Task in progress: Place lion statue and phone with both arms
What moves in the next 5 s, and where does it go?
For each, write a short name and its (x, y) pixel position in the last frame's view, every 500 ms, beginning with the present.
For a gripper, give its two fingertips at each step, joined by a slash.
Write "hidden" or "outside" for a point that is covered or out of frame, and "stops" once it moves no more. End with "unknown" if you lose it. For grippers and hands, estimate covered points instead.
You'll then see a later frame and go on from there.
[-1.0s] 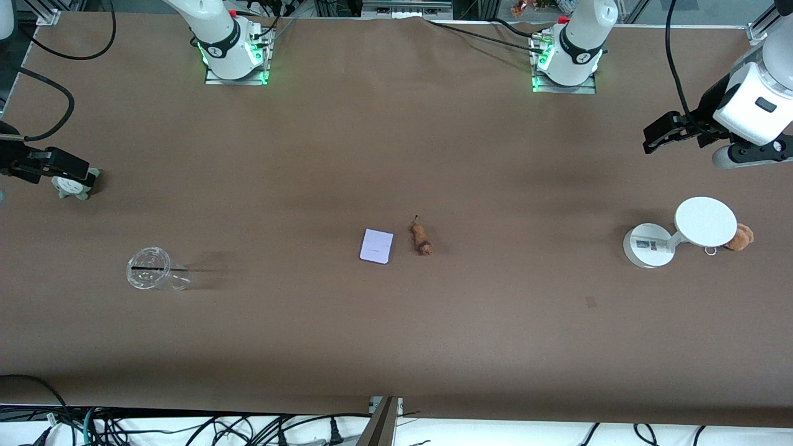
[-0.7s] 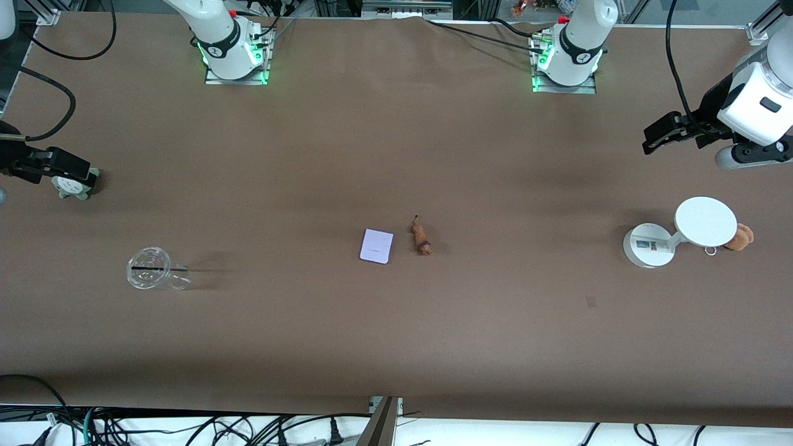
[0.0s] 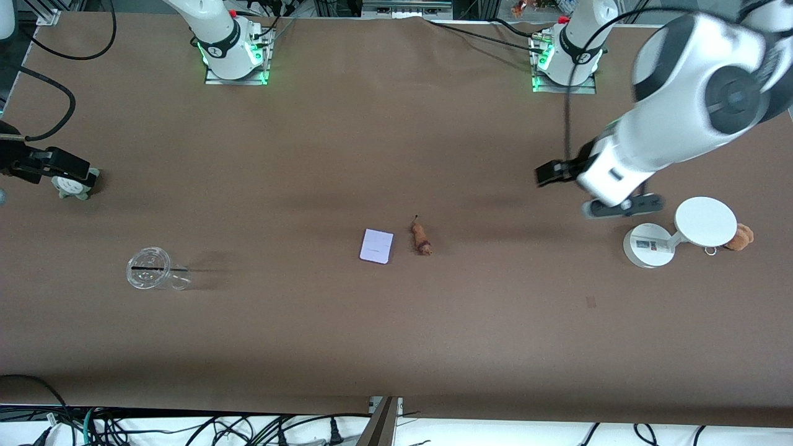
brown lion statue: (421, 237) (421, 237) (421, 237) hidden hidden hidden hidden hidden hidden hidden (574, 253)
robot's left gripper: (541, 181)/(582, 178) (437, 206)/(473, 197) (412, 224)/(444, 211) (406, 242)/(435, 229) (414, 246)/(426, 241) (439, 252)/(451, 248) (512, 261)/(525, 260) (558, 258)/(571, 259) (565, 258)/(578, 259) (563, 255)/(586, 257) (582, 228)/(623, 231)
robot's right gripper: (42, 179)/(92, 182) (42, 179)/(91, 182) (45, 180)/(94, 183) (70, 191)/(117, 193) (102, 197)/(147, 202) (196, 222)/(237, 231) (283, 244)/(317, 258) (340, 241)/(371, 252) (355, 238)/(386, 249) (360, 242)/(390, 252) (367, 244)/(394, 252)

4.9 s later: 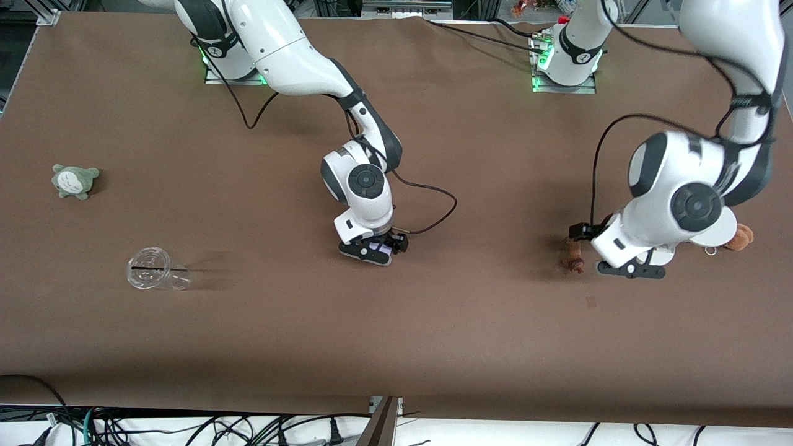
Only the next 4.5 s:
lavender folded phone: (377, 247) (330, 257) (283, 266) (237, 276) (218, 276) stops
robot's left gripper: (576, 237)/(615, 240) (617, 197)/(667, 199) (637, 178)/(690, 180) (663, 167)/(718, 166) (660, 155)/(715, 154) (662, 162)/(716, 160) (663, 175)/(717, 174) (664, 176)/(718, 174) (658, 180)/(711, 179) (650, 182)/(703, 182)
robot's right gripper: (366, 242)/(396, 251) (356, 252)/(383, 258) (280, 273)/(310, 276) (221, 272)/(251, 273) (199, 271)/(229, 271) (195, 274)/(226, 273) (204, 282)/(240, 279) (176, 272)/(216, 269) (111, 219)/(157, 217) (54, 159)/(103, 159)

